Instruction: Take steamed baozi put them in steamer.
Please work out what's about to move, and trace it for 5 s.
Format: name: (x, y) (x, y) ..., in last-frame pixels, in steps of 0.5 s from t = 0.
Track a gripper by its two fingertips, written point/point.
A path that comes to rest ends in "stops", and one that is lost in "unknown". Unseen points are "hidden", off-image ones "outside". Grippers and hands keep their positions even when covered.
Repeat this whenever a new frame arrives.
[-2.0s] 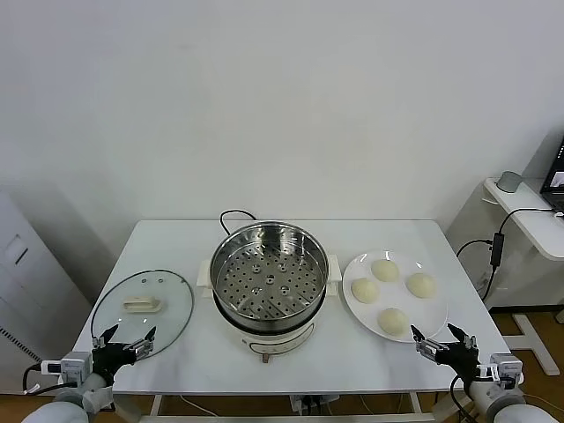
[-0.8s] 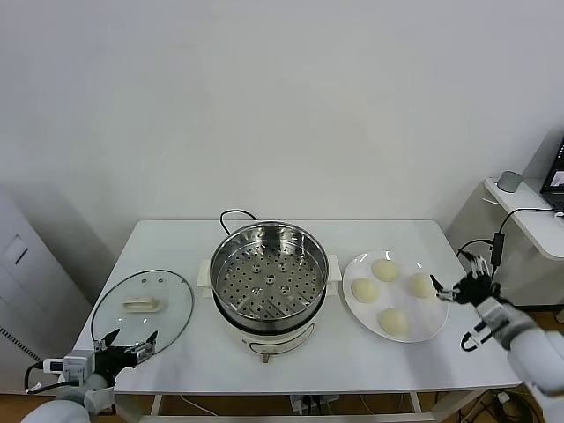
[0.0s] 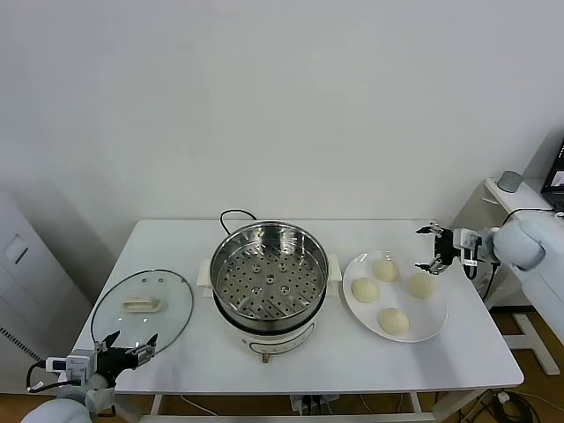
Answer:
white steamed bun: (385, 270) (385, 270) (385, 270) (385, 270) (384, 258) (382, 243) (354, 218) (296, 200) (271, 231) (271, 251) (270, 253)
right gripper: (415, 264)/(416, 232) (408, 270)/(400, 241) (397, 276)/(386, 248) (388, 280)/(378, 255) (385, 267)/(377, 247) (383, 251)/(376, 234) (356, 225)/(345, 211) (304, 204)/(285, 196) (283, 232)/(260, 229) (283, 251)/(259, 249) (286, 252)/(258, 242)

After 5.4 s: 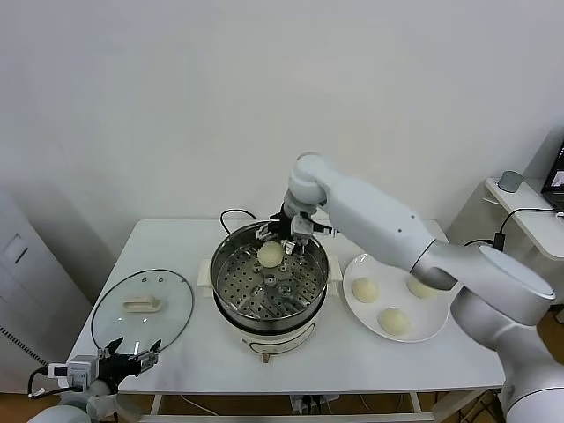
white steamed bun: (365, 290) (365, 290) (365, 290) (365, 290) (365, 290) (365, 290) (363, 290) (368, 263) (344, 230) (305, 235) (272, 255)
right gripper: (289, 253)/(257, 237) (319, 258)/(292, 238) (350, 263)/(327, 239) (380, 268)/(361, 240) (376, 286)/(360, 258) (372, 299)/(360, 273) (368, 297)/(361, 278) (372, 270)/(366, 252) (347, 238)/(343, 218) (307, 243)/(305, 222) (273, 263)/(273, 242)

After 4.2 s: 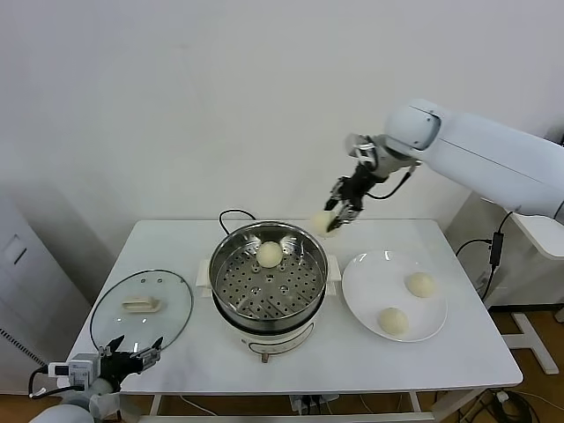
white steamed bun: (325, 223) (292, 243) (259, 263) (243, 275) stops
right gripper: (327, 231)/(324, 210) (294, 251)/(292, 230) (260, 271)/(260, 250) (243, 281)/(245, 257) (267, 271)/(265, 240) (337, 263)/(327, 231) (392, 287)/(378, 255) (403, 314)/(386, 282) (401, 330)/(385, 299) (398, 333)/(386, 306) (396, 323)/(388, 300)

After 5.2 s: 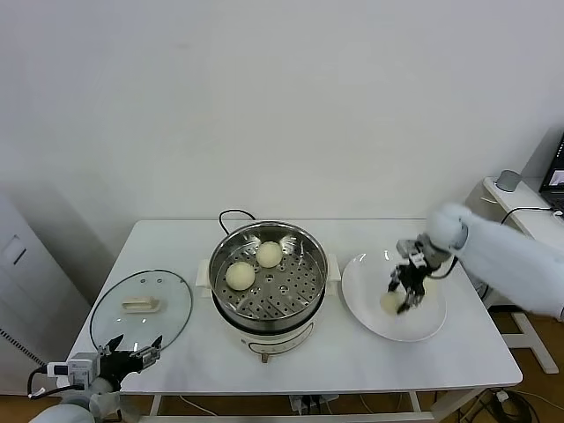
white steamed bun: (393, 302) (351, 239) (291, 239) (271, 277) (274, 299) (273, 303) stops
right gripper: (397, 313)/(389, 291) (358, 246)/(344, 226) (306, 242)/(282, 228) (286, 276)/(258, 270) (289, 295)/(261, 295) (292, 289)/(257, 285) (331, 252)/(296, 237) (391, 240)/(363, 215) (428, 265)/(405, 238) (435, 289)/(416, 261) (431, 295)/(417, 270)

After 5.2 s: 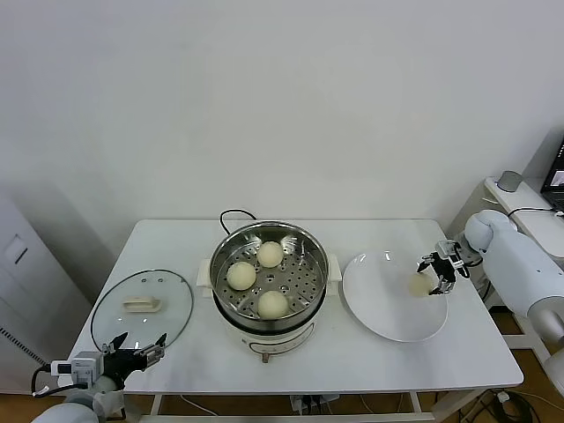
white steamed bun: (421, 285) (420, 283) (410, 271) (375, 243) (344, 234) (318, 247) (295, 260) (299, 266) (303, 272) stops
left gripper: (128, 332)/(167, 333) (128, 333)/(167, 334) (128, 334)/(166, 335) (127, 333)/(165, 334) (126, 333)/(165, 334) (125, 334)/(164, 335) (124, 335)/(164, 335) (124, 336)/(164, 335) (124, 337)/(164, 336) (124, 332)/(163, 331) (124, 322)/(164, 322)
right gripper: (429, 293)/(418, 271) (426, 291)/(418, 272) (416, 278)/(409, 259) (382, 251)/(376, 230) (350, 243)/(346, 221) (323, 256)/(322, 233) (298, 268)/(299, 244) (299, 273)/(299, 245) (300, 277)/(300, 247) (297, 241)/(302, 212) (317, 202)/(334, 180)

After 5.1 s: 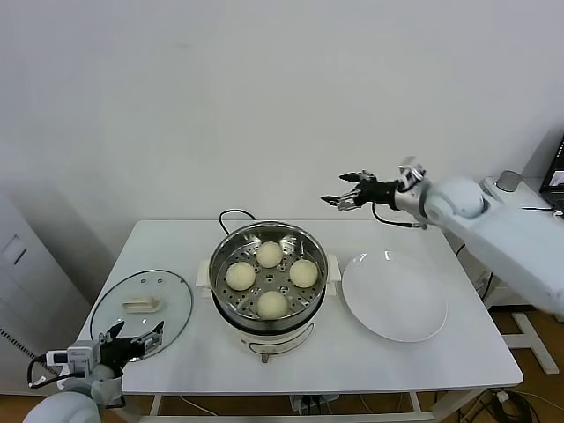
glass lid with cream handle: (142, 315) (142, 315) (142, 315) (142, 315) (142, 315) (142, 315) (142, 315) (142, 314) (141, 312) (129, 300) (116, 276)
left gripper: (124, 321)/(164, 321) (123, 312)/(162, 312) (116, 299)/(151, 310) (111, 287)/(141, 308) (122, 284)/(138, 308) (130, 283)/(137, 307) (131, 280)/(136, 303) (134, 279)/(137, 302) (139, 284)/(139, 299) (127, 274)/(127, 286) (112, 249)/(112, 261)
right gripper: (320, 197)/(339, 176) (345, 205)/(372, 193) (362, 231)/(391, 224) (377, 256)/(409, 253) (382, 261)/(414, 259) (382, 264)/(414, 263) (383, 266)/(415, 265) (384, 265)/(416, 264) (388, 259)/(420, 259) (389, 256)/(421, 256) (389, 254)/(421, 253)

